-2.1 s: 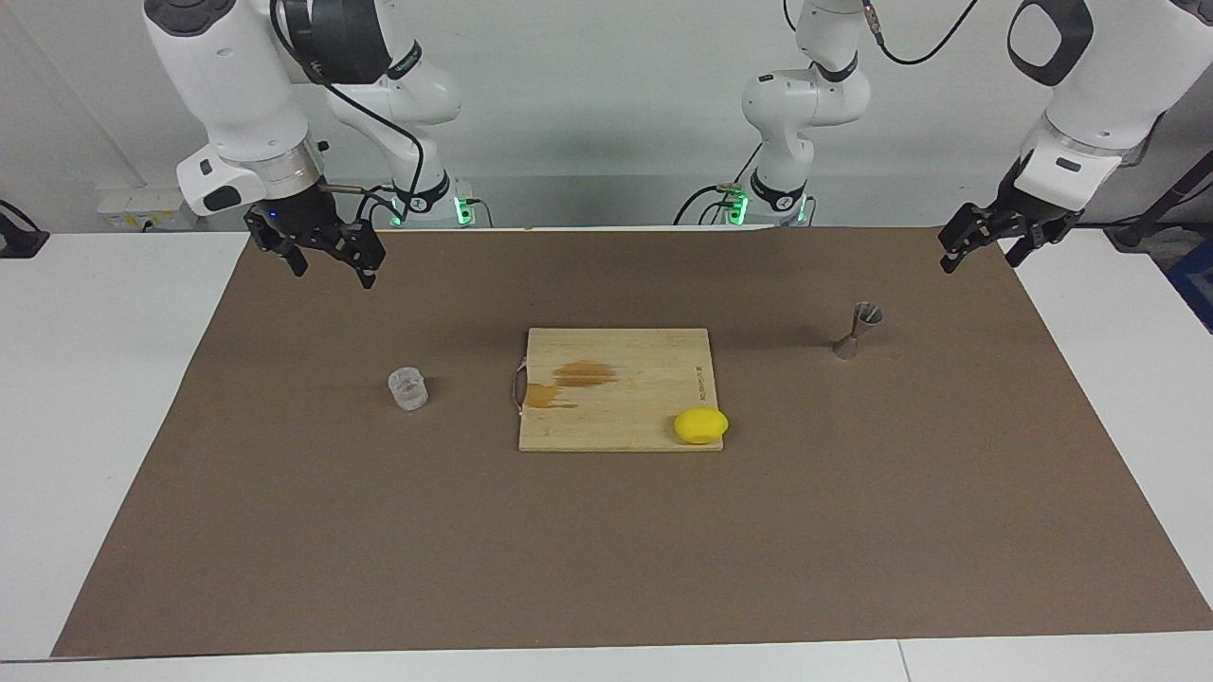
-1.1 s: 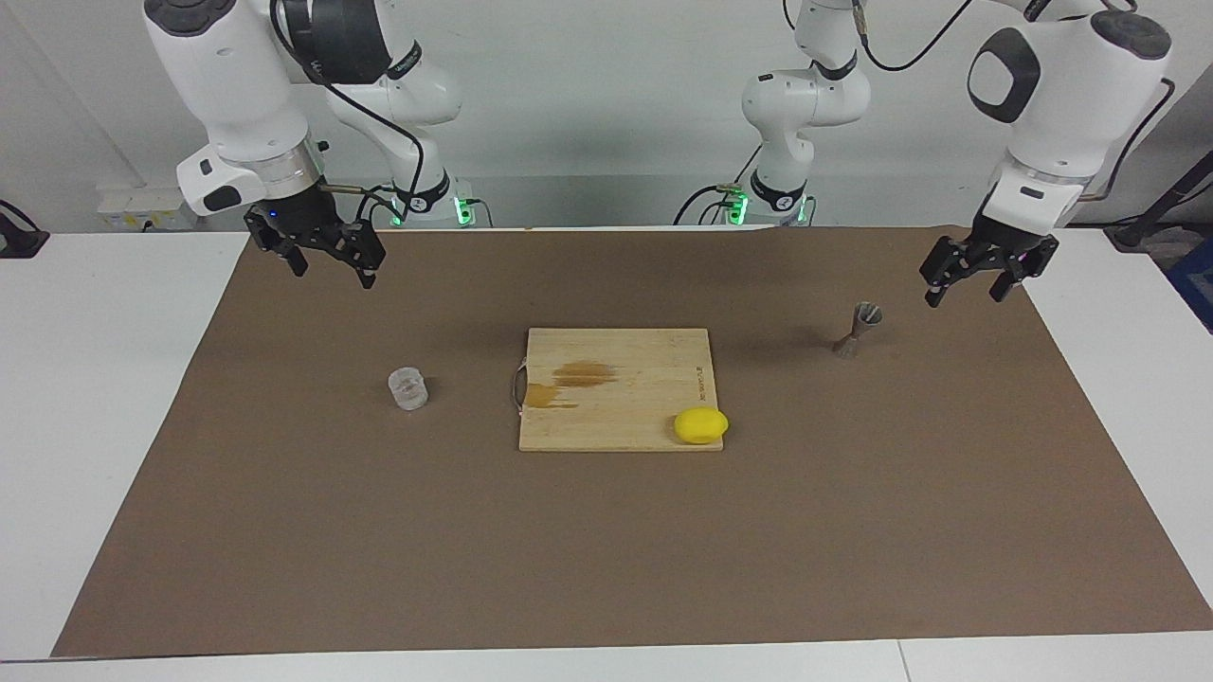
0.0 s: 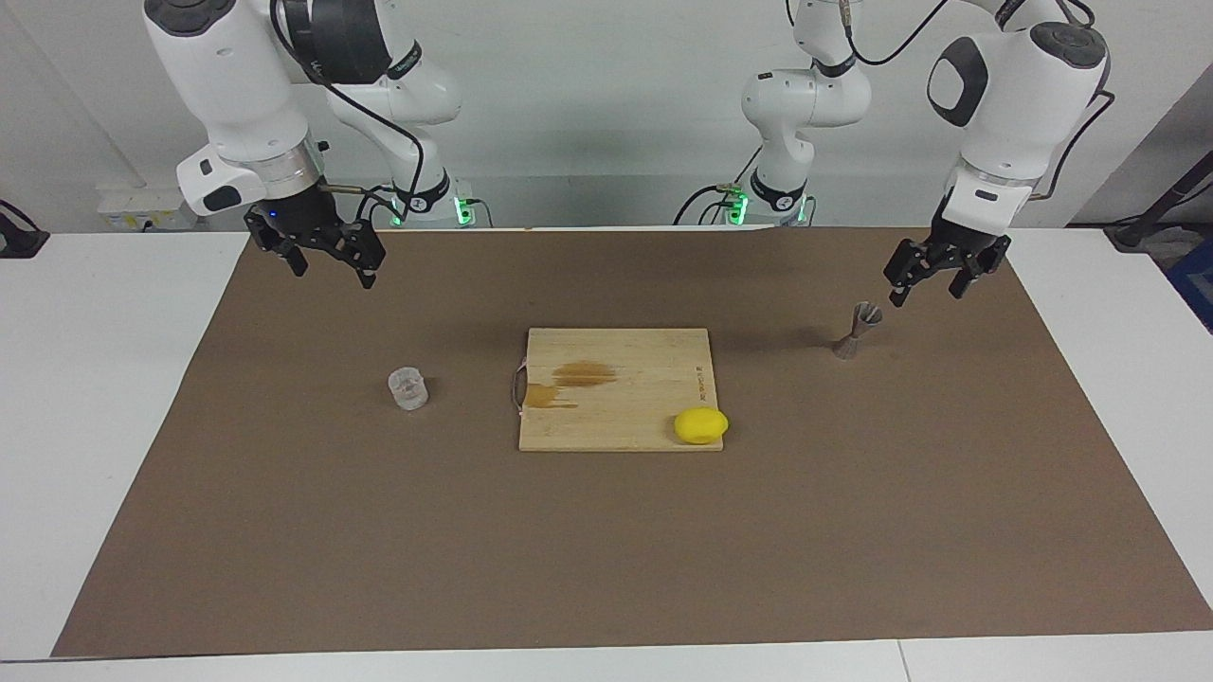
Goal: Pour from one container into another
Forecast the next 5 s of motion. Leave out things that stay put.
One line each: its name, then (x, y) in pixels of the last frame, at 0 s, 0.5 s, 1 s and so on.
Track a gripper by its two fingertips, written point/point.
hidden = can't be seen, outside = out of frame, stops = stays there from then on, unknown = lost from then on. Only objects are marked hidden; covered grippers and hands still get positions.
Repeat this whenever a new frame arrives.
robot's left gripper: (899, 302)/(954, 293) (872, 295)/(928, 289) (911, 293)/(963, 287) (956, 312)/(1000, 322) (959, 308)/(986, 340) (937, 297)/(954, 344) (908, 295)/(920, 343) (894, 286)/(908, 330) (873, 293)/(887, 337) (859, 296)/(873, 338) (858, 298)/(870, 335)

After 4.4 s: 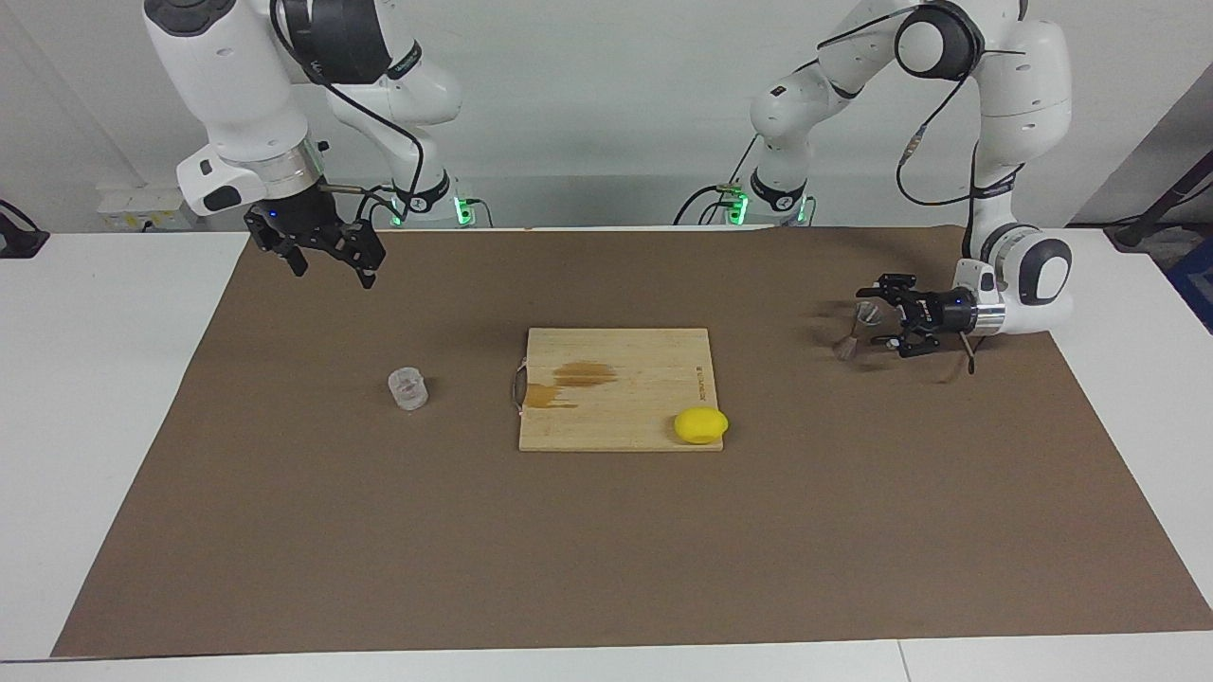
metal jigger: (857, 330) (857, 330) (857, 330) (857, 330) (842, 334) (792, 340) (702, 349) (617, 350) (588, 352) stops
robot's left gripper: (860, 295)/(873, 339) (858, 298)/(870, 335) (857, 302)/(866, 331) (857, 305)/(864, 328) (846, 305)/(853, 329) (795, 313)/(798, 340) (702, 326)/(705, 355) (607, 328)/(613, 358) (575, 327)/(582, 353) stops
robot's right gripper: (304, 271)/(367, 283) (304, 271)/(367, 283) (304, 271)/(367, 283) (304, 271)/(367, 283) (304, 271)/(367, 283) (308, 271)/(372, 282) (307, 272)/(373, 280) (306, 276)/(372, 281) (313, 292)/(365, 312) (330, 329)/(351, 370) (364, 370)/(358, 417)

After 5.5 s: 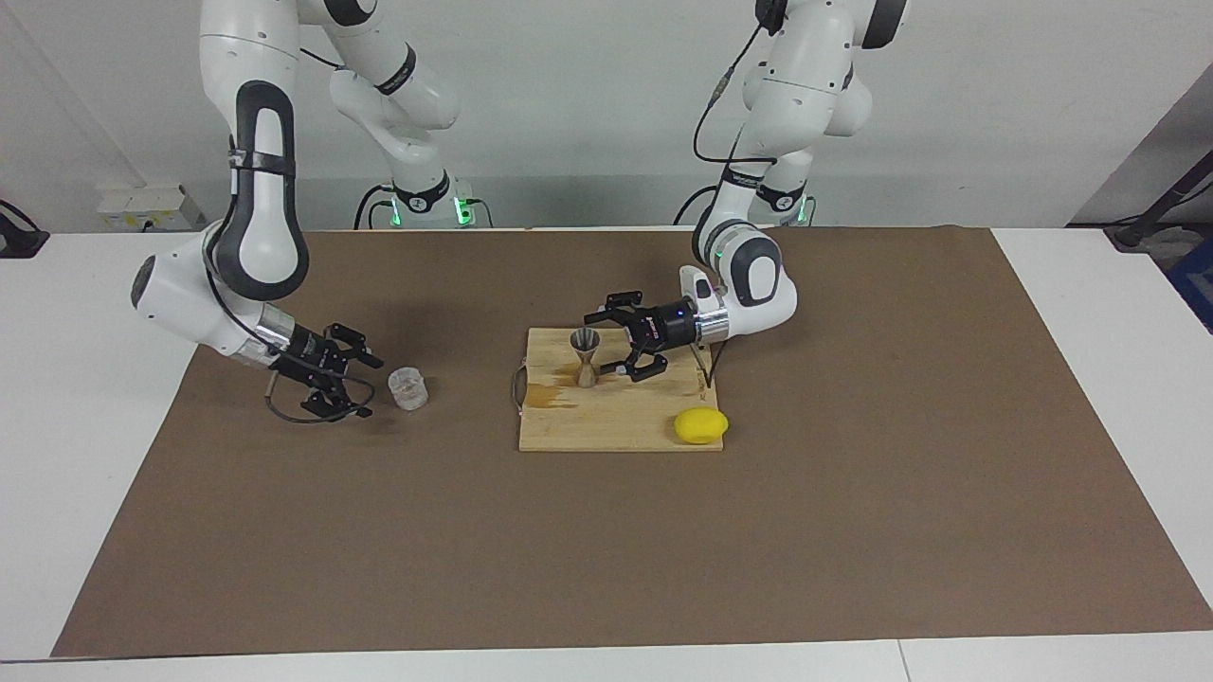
small clear glass: (407, 388) (407, 388) (407, 388) (422, 386) (445, 383) (487, 370) (530, 358) (552, 350) (556, 348) stops
robot's left gripper: (586, 324)/(601, 370) (656, 322)/(669, 367) (749, 300)/(757, 343) (842, 281)/(847, 326) (913, 261)/(924, 311) (929, 236)/(953, 286) (896, 235)/(941, 270) (896, 238)/(955, 256) (907, 251)/(969, 266) (926, 244)/(988, 256) (935, 251)/(996, 253)
robot's right gripper: (379, 368)/(369, 413) (401, 369)/(390, 410) (411, 377)/(403, 410) (418, 383)/(412, 407) (461, 373)/(456, 398) (495, 367)/(491, 393) (527, 354)/(525, 380) (545, 345)/(547, 369) (548, 343)/(554, 365) (556, 337)/(567, 357) (550, 339)/(563, 358)

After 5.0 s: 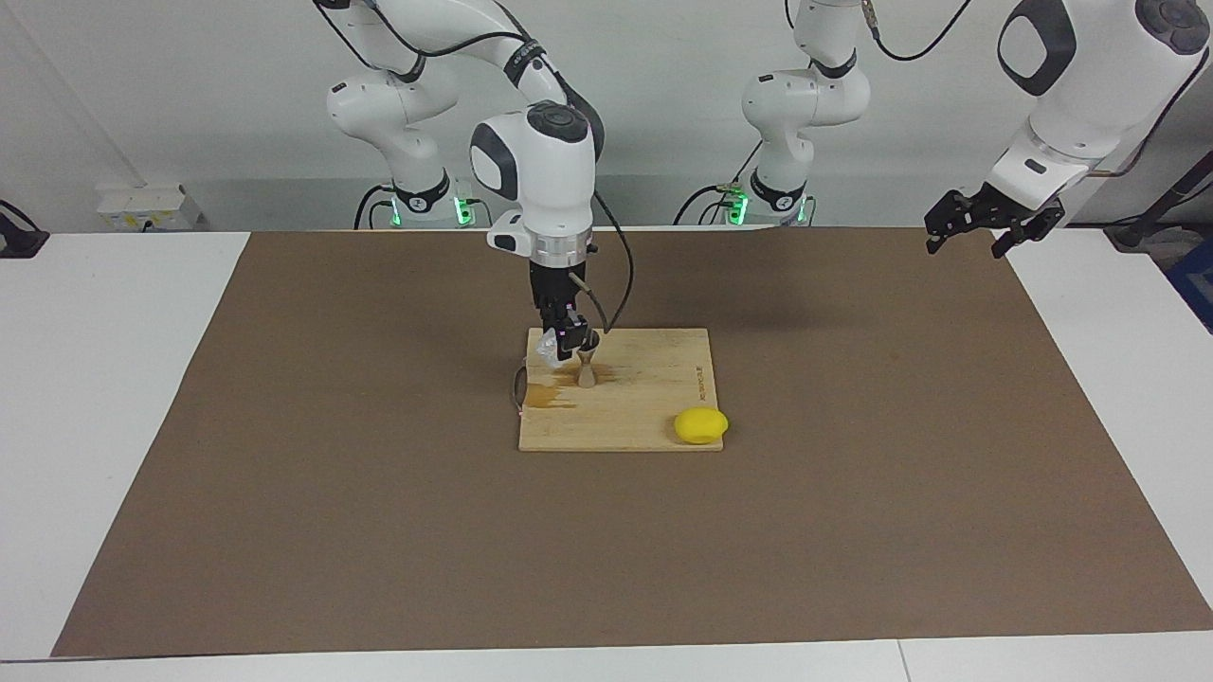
small clear glass: (559, 343) (561, 341) (561, 341) (559, 342) (541, 348) (491, 370) (429, 397) (409, 398) stops
robot's left gripper: (935, 251)/(996, 253) (946, 269)/(1009, 269) (941, 281)/(1000, 275) (939, 275)/(997, 269) (939, 276)/(998, 269) (939, 276)/(997, 268) (932, 276)/(991, 269) stops
robot's right gripper: (550, 339)/(563, 358) (553, 336)/(566, 355) (555, 335)/(565, 354) (553, 336)/(559, 357) (548, 339)/(551, 362) (483, 366)/(477, 392) (433, 390)/(424, 416) (412, 390)/(404, 415) (416, 384)/(408, 411) (402, 370)/(389, 414) (359, 354)/(355, 395)

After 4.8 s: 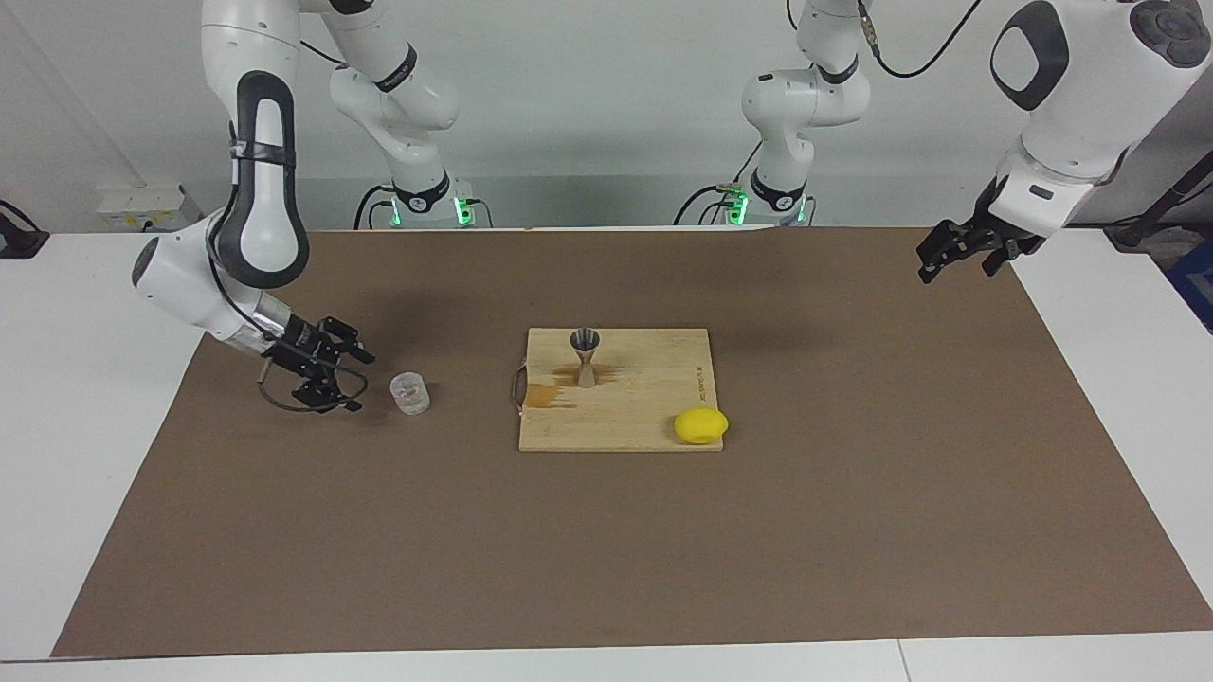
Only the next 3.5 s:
robot's right gripper: (370, 363)/(358, 407) (365, 345)/(382, 379) (377, 326)/(426, 343) (320, 280)/(382, 290) (292, 257)/(357, 266) (295, 271)/(360, 280) stops

